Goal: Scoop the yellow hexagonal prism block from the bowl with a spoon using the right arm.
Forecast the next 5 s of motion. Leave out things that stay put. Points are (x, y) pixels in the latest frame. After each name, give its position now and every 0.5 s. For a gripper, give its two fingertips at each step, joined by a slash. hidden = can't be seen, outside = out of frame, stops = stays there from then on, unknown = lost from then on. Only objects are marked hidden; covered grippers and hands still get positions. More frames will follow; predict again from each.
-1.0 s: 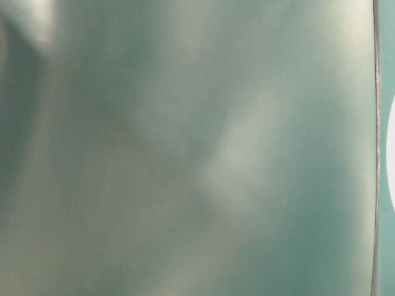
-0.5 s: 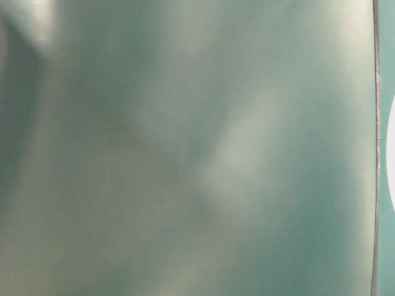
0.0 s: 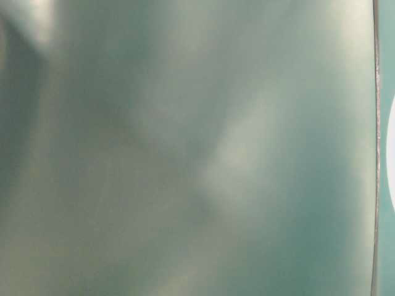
red spoon: hidden hidden hidden hidden hidden hidden hidden hidden (371, 35) (377, 45) (383, 56)
black robot gripper: outside outside outside outside outside outside outside outside (341, 6)/(345, 4) (356, 25)/(359, 26) (372, 44)/(373, 48)

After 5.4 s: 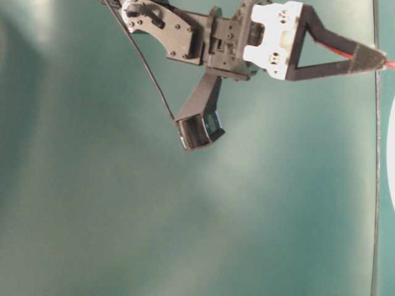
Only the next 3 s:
red spoon: (388, 64) (392, 81) (391, 116) (387, 142) (366, 152) (318, 144) (270, 135)
black robot gripper: (385, 60)/(384, 66) (393, 75)/(393, 81) (394, 114)/(394, 119) (385, 138)/(386, 141) (357, 142)/(361, 143) (305, 123)/(311, 123) (254, 105)/(262, 102)

